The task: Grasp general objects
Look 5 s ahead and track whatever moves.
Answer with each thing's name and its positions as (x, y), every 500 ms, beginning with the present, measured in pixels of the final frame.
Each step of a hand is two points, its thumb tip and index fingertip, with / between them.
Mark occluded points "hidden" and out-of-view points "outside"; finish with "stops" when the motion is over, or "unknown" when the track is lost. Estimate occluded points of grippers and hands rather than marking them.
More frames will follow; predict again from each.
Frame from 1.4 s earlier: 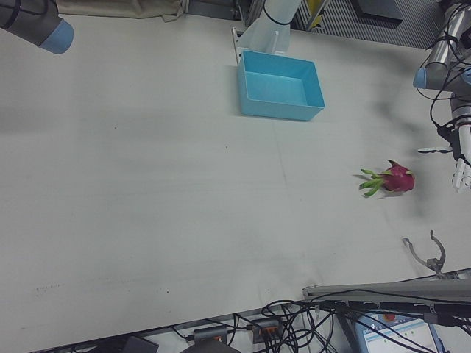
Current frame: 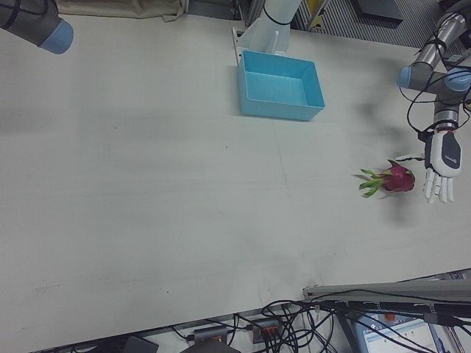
red dragon fruit with green leaves: (391, 179) (391, 179) (390, 179) (390, 178) (390, 178) (390, 178) (390, 176) (390, 174) (389, 170) (385, 156) (380, 141)
white five-fingered robot hand: (396, 159)/(426, 197) (391, 160)/(422, 199) (391, 157)/(419, 198) (391, 153)/(415, 197) (390, 154)/(412, 197) (389, 155)/(408, 197) (387, 155)/(403, 194) (385, 155)/(398, 191) (383, 154)/(392, 187) (381, 141)/(384, 172) (379, 128)/(376, 158)

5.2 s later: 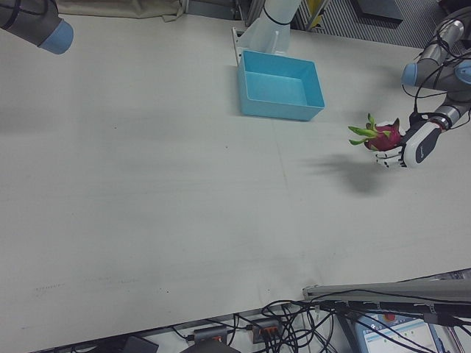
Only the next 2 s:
red dragon fruit with green leaves: (378, 136) (342, 98) (312, 66) stops
white five-fingered robot hand: (378, 124)/(374, 153) (345, 88)/(331, 111) (318, 59)/(295, 77) stops

